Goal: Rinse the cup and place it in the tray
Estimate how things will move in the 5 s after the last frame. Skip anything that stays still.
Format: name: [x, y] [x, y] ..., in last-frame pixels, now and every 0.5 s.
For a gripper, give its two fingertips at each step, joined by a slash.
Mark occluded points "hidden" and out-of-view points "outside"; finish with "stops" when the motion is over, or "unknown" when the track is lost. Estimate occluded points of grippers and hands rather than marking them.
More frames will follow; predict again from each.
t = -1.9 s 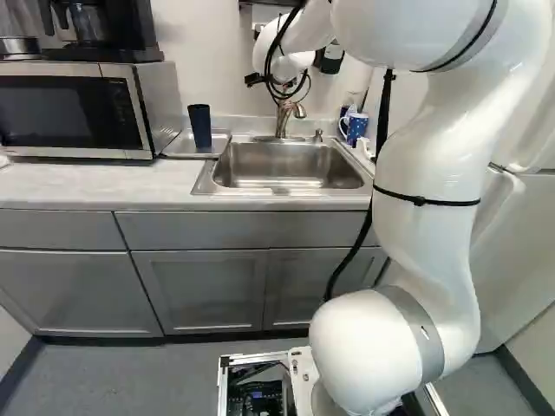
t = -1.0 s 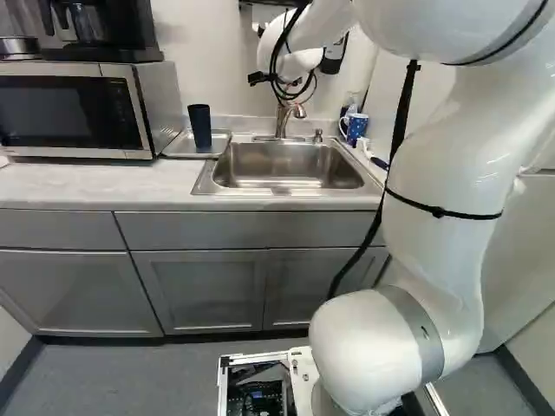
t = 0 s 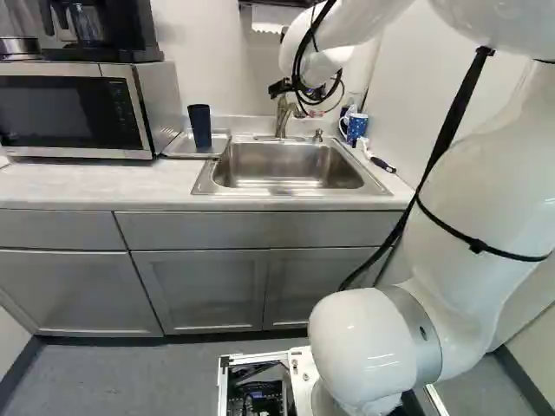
black two-finger gripper with orange tips: [277, 95]/[315, 91] [280, 115]/[319, 113] [287, 139]/[326, 135] [290, 149]/[330, 146] stops

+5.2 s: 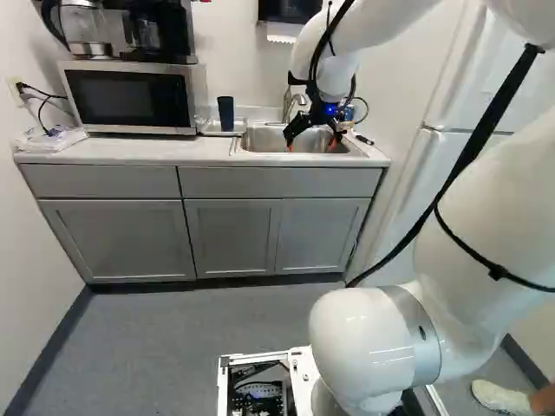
black two-finger gripper with orange tips: [290, 151]/[330, 148] [290, 151]/[330, 148] [290, 152]/[330, 150] [290, 153]/[330, 151] [289, 158]/[328, 155] [287, 162]/[327, 159] [287, 168]/[327, 166] [288, 175]/[327, 174] [288, 182]/[327, 181] [289, 186]/[328, 185] [289, 189]/[328, 190]

